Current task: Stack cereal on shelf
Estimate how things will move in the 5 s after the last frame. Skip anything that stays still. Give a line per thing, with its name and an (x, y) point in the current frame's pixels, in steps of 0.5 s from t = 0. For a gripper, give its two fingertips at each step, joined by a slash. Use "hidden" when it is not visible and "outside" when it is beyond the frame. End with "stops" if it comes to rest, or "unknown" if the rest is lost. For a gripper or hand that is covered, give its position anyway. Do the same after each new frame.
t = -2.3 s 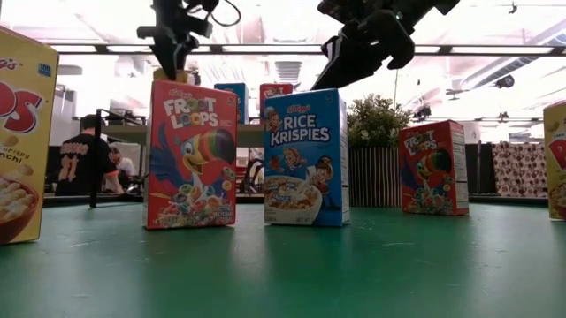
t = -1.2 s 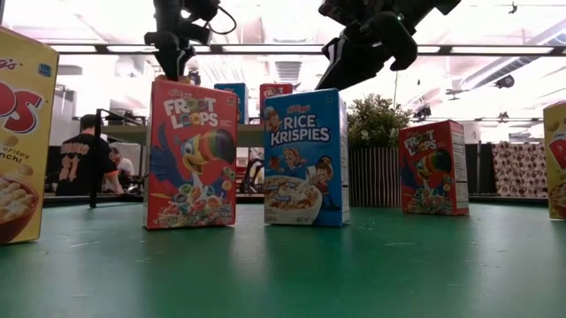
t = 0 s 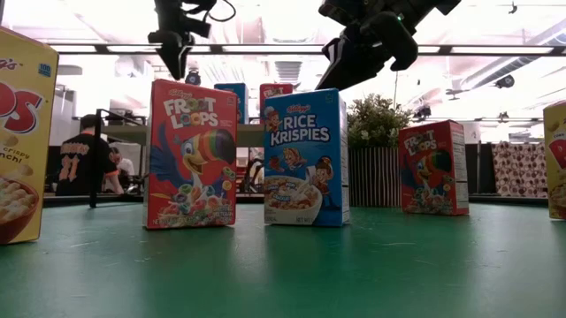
robot's left gripper: (182, 77)/(178, 80) (203, 34)/(208, 27) outside (187, 13)/(192, 15) (165, 84)/(166, 84) (170, 106)/(170, 106) (167, 109)/(167, 109) (191, 48)/(191, 48) outside stops
robot's right gripper: (317, 98)/(317, 98) (317, 98)/(317, 98) (330, 95)/(330, 95) (394, 107)/(394, 107) (400, 109)/(400, 109) (400, 109)/(400, 109) (400, 109)/(400, 109) (405, 101)/(405, 102) (423, 111)/(431, 115) (427, 128)/(435, 130) (426, 132)/(434, 133)

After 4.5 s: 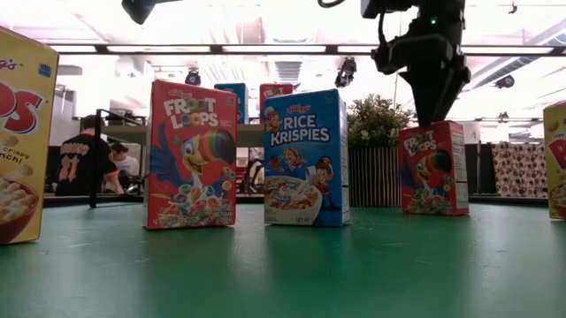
red Froot Loops box: (433, 168) (433, 168) (432, 168) (431, 167) (427, 152) (407, 110) (336, 34) (298, 27) (283, 65) (273, 89) (272, 93)
robot's left gripper: outside outside outside outside outside (197, 0)/(197, 0) (197, 8)/(197, 8) (194, 6)/(194, 6) (187, 14)/(187, 14) (187, 14)/(187, 14) (188, 10)/(188, 10)
robot's right gripper: (427, 128)/(435, 130) (426, 132)/(434, 133) (426, 124)/(434, 125) (431, 138)/(438, 137) (428, 135)/(433, 135) (404, 70)/(410, 77) outside/(340, 2) (290, 13)/(293, 19) (282, 59)/(282, 59) (280, 74)/(281, 73) (275, 56)/(279, 57)

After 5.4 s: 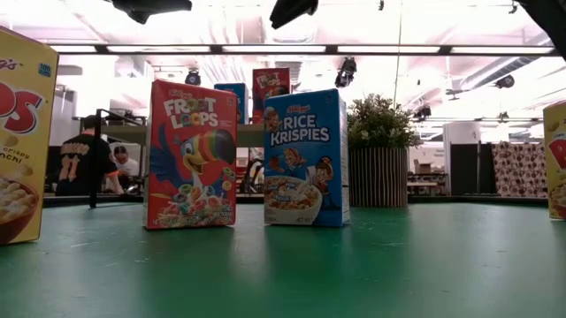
robot's right gripper: (271, 25)/(272, 30) (260, 88)/(260, 88) (262, 107)/(262, 107) (265, 111)/(265, 111) (267, 113)/(267, 112) (280, 109)/(280, 109) (291, 104)/(291, 104) (277, 102)/(277, 102) (250, 88)/(251, 88) (256, 92)/(256, 92) (262, 93)/(262, 92)

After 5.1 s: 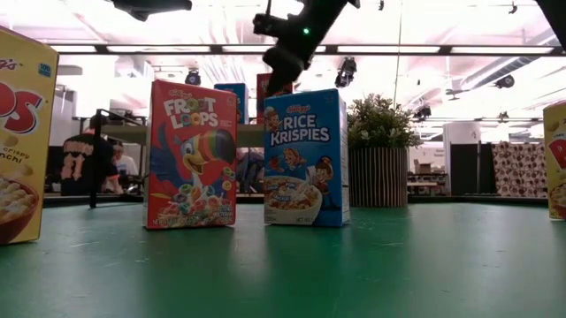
robot's left gripper: (190, 5)/(190, 5) (190, 5)/(190, 5) (190, 5)/(190, 5) (190, 5)/(190, 5) (190, 5)/(190, 5) (190, 5)/(190, 5) (190, 5)/(190, 5) (189, 5)/(189, 5) (207, 0)/(207, 0) (250, 9)/(250, 9) (294, 34)/(292, 18)
robot's right gripper: (268, 97)/(268, 97) (280, 105)/(280, 105) (281, 106)/(281, 106) (281, 107)/(282, 107) (256, 90)/(256, 90) (259, 94)/(259, 94) (256, 89)/(256, 89) (275, 70)/(275, 70) (303, 62)/(303, 62) outside outside

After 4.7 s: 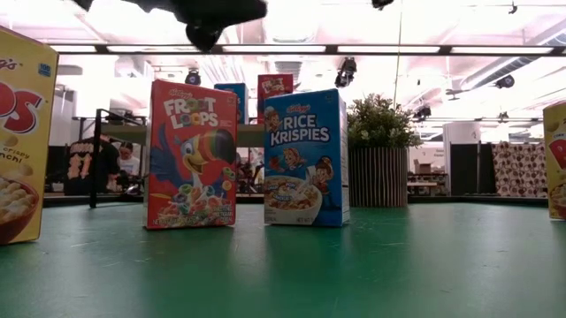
blue Rice Krispies box: (306, 157) (306, 157) (306, 157) (306, 157) (296, 134) (254, 41) (222, 54) (224, 80) (224, 95) stops
robot's left gripper: (263, 9)/(263, 7) (307, 68)/(303, 52) (317, 105)/(309, 97) (313, 113)/(306, 109) (311, 103)/(306, 99) outside (226, 34)/(223, 31) (230, 67)/(227, 64) (229, 77)/(227, 75) stops

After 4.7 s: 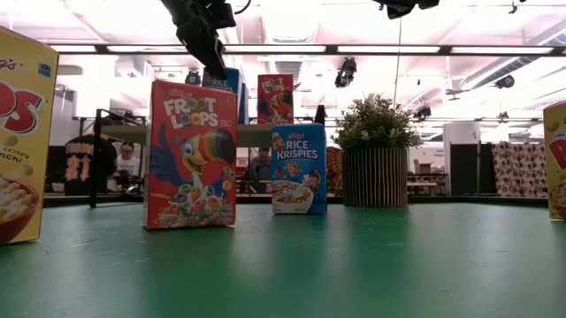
robot's left gripper: (227, 80)/(224, 78) (226, 80)/(224, 78) (227, 80)/(224, 78) (225, 65)/(222, 63) (194, 54)/(192, 53) (191, 87)/(191, 88) (200, 92)/(200, 92) (201, 93)/(201, 93) (206, 90)/(206, 90) (197, 88)/(197, 88) (215, 58)/(215, 58)

